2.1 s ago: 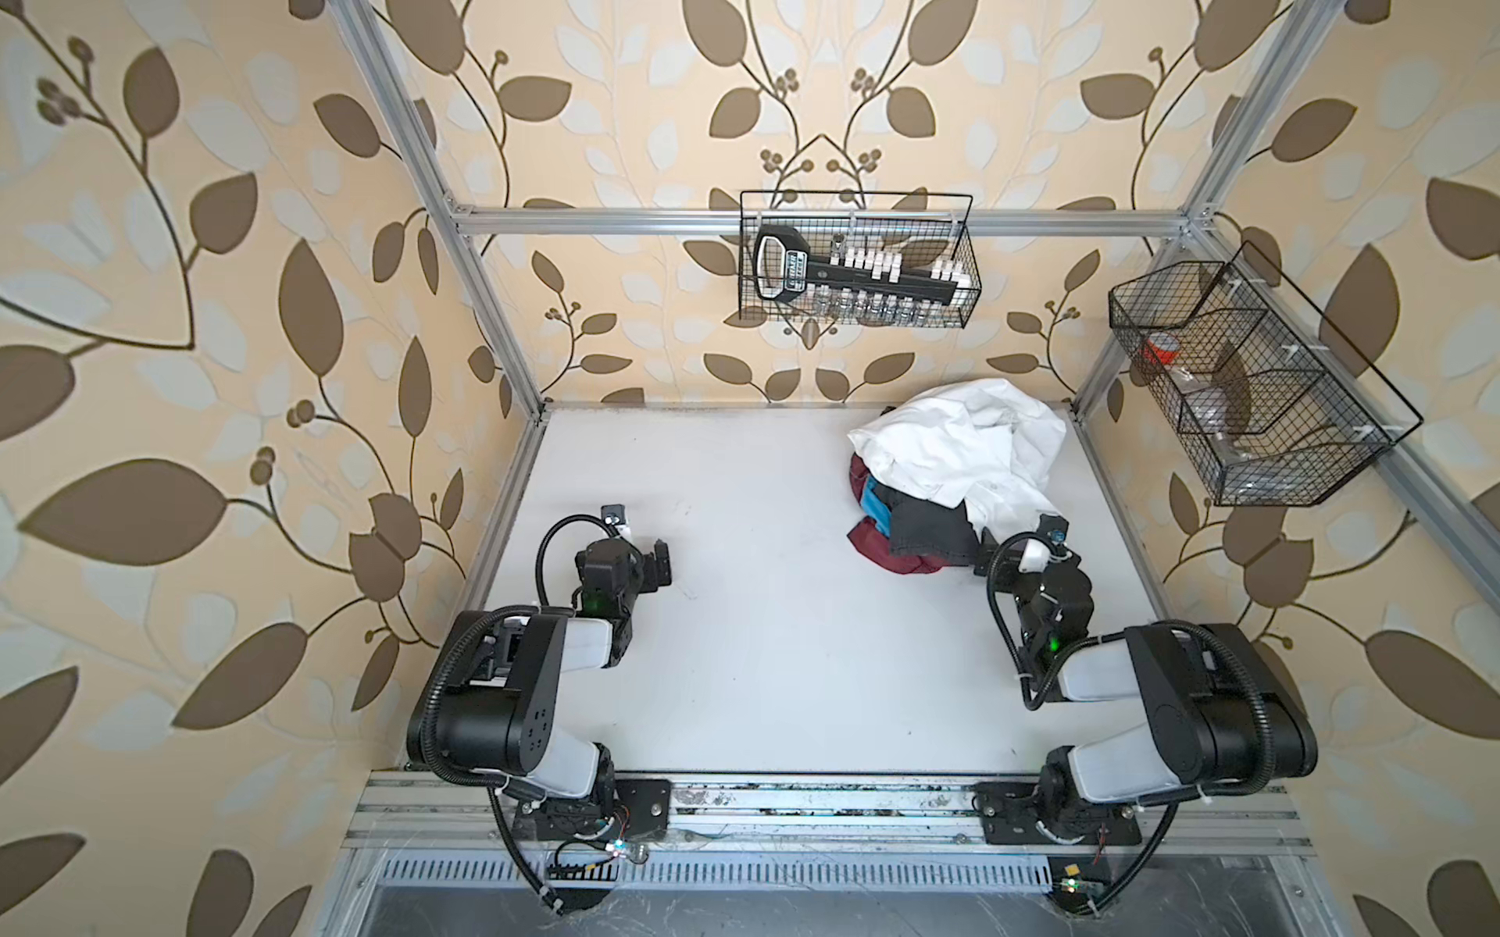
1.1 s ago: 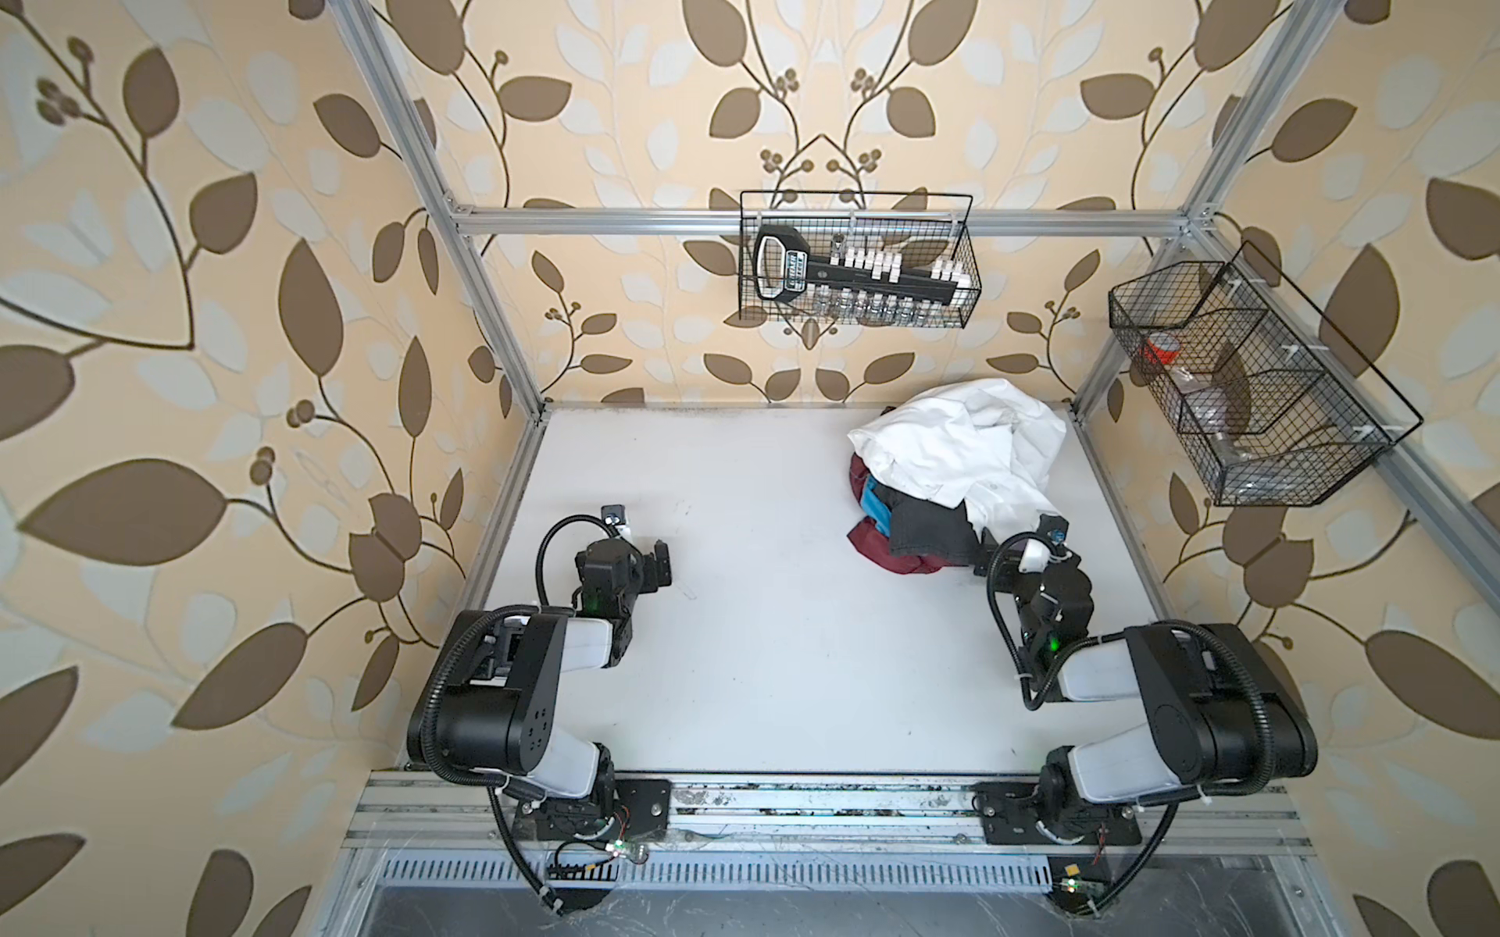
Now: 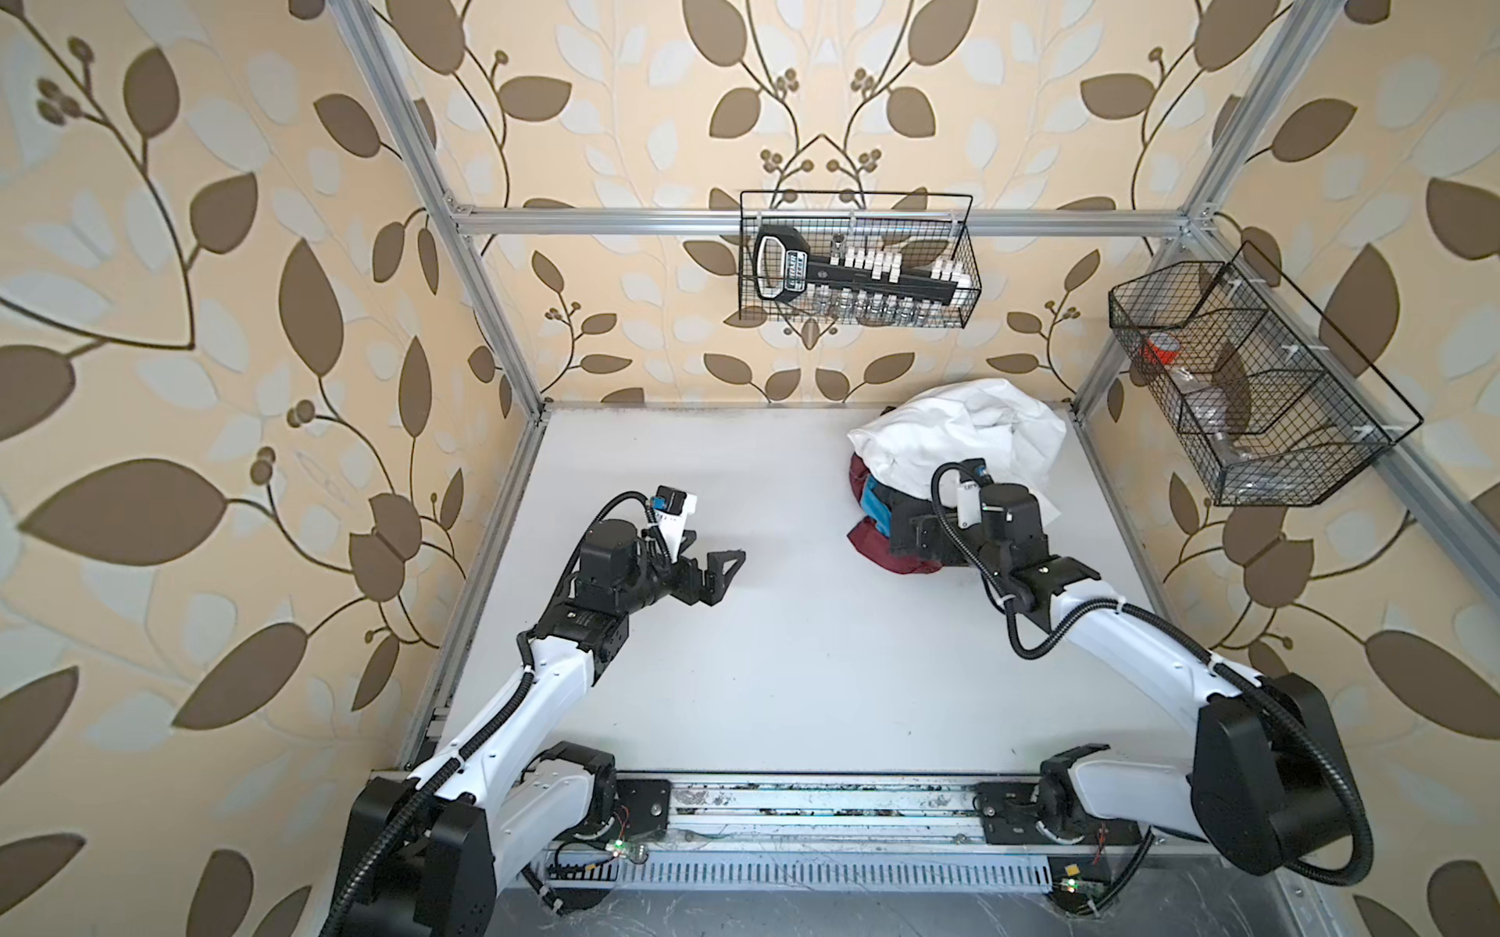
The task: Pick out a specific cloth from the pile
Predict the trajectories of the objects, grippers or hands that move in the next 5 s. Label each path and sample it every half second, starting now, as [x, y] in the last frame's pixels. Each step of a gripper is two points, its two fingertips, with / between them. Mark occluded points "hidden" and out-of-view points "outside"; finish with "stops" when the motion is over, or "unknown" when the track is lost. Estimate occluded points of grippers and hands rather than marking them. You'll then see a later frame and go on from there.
dark gray cloth: [933, 518] [929, 514] [923, 507] [923, 497] [932, 476] [948, 449] [939, 443] [915, 469] [919, 481] stops
right gripper: [895, 518]/[930, 504] [894, 528]/[921, 510] [897, 515]/[914, 502] [912, 495]/[922, 488] [959, 449]/[969, 444] [994, 403]/[1004, 399] [962, 403]/[974, 397] [882, 455]/[900, 441] [879, 482]/[908, 460] [885, 485]/[911, 466] [892, 481]/[908, 468]

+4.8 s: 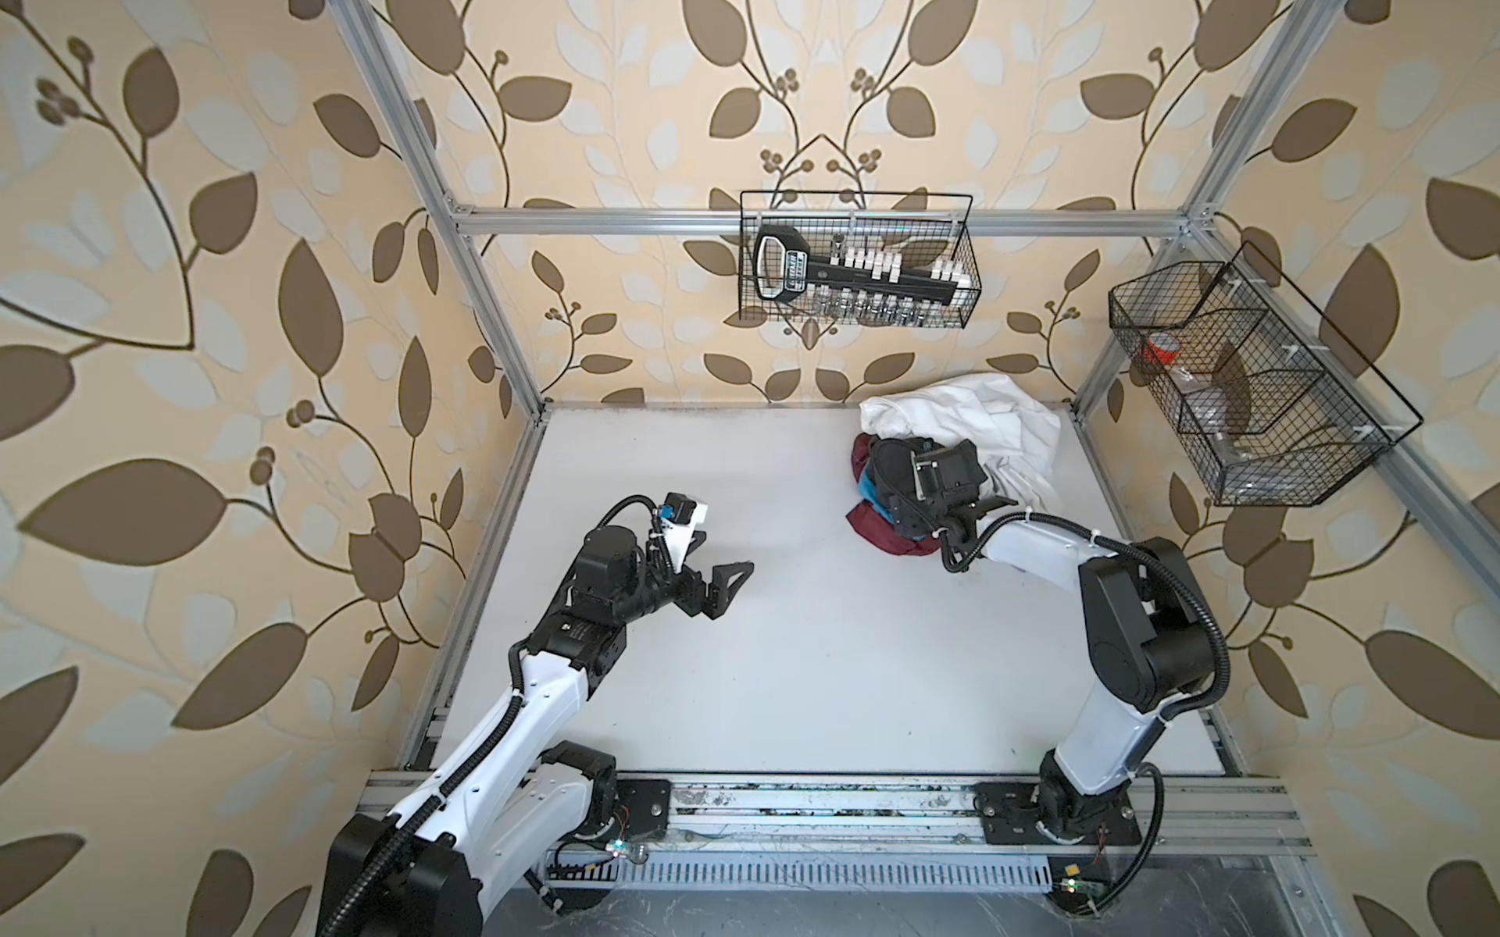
dark gray cloth: [921, 485] [930, 478] [961, 438] [986, 400] [1008, 363] [1020, 316] [872, 335] [747, 399] [668, 452] [658, 486] [652, 508]
white cloth: [973, 438] [973, 438] [968, 435] [973, 442] [984, 456] [996, 487] [977, 485] stops
turquoise cloth: [898, 501] [900, 501] [922, 510] [937, 522] [947, 538] [942, 555] stops
maroon cloth: [893, 508] [893, 506] [898, 518] [905, 536] [913, 560] stops
lavender cloth: hidden hidden [1005, 548] [1012, 555] [1024, 567] stops
left gripper: [752, 565]/[705, 532] [757, 567]/[708, 534] [755, 565]/[708, 534] [755, 565]/[708, 534] [755, 565]/[708, 534] [752, 562]/[703, 532] [727, 550]/[668, 532] stops
right gripper: [886, 485]/[907, 468] [900, 476]/[909, 468] [954, 425]/[965, 420] [991, 376]/[1002, 371] [1017, 326]/[1028, 321] [1052, 253]/[1066, 248] [898, 253]/[912, 246] [763, 325]/[774, 316] [685, 392]/[694, 383] [692, 453]/[700, 445] [691, 499]/[701, 490]

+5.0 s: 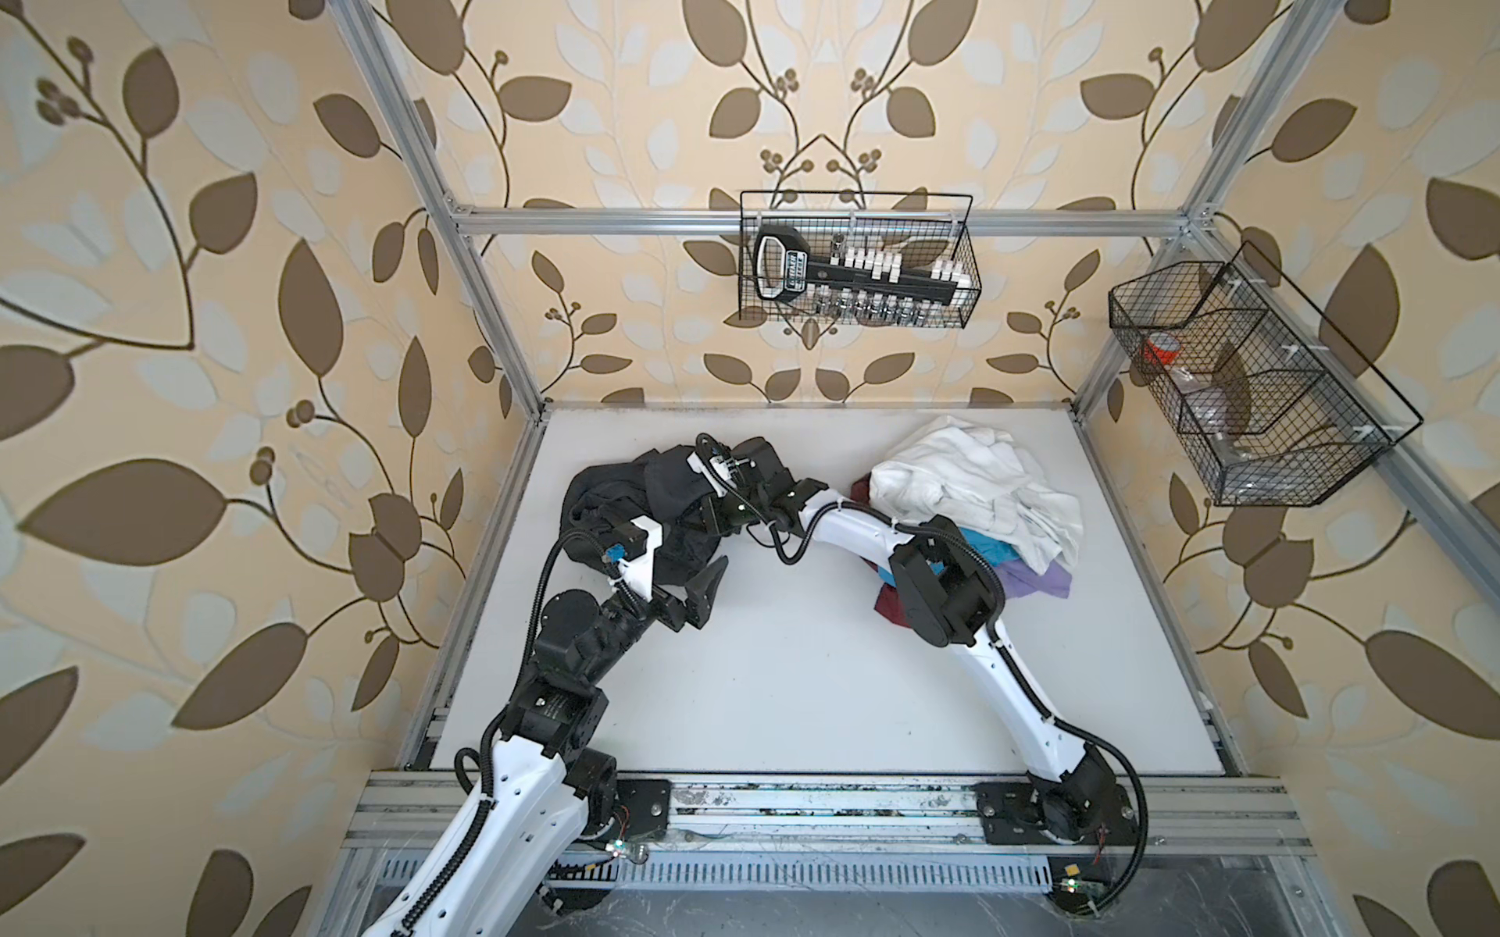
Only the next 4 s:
left gripper: [727, 558]/[668, 541] [728, 559]/[669, 543] [729, 560]/[670, 543] [736, 565]/[678, 545] [740, 556]/[695, 536] [701, 555]/[663, 547] [665, 558]/[630, 558] stops
right gripper: [691, 499]/[701, 490] [683, 521]/[698, 497] [688, 523]/[709, 487] [769, 495]/[807, 469] [926, 493]/[966, 487] [966, 521]/[1003, 517] [973, 540]/[1009, 536] stops

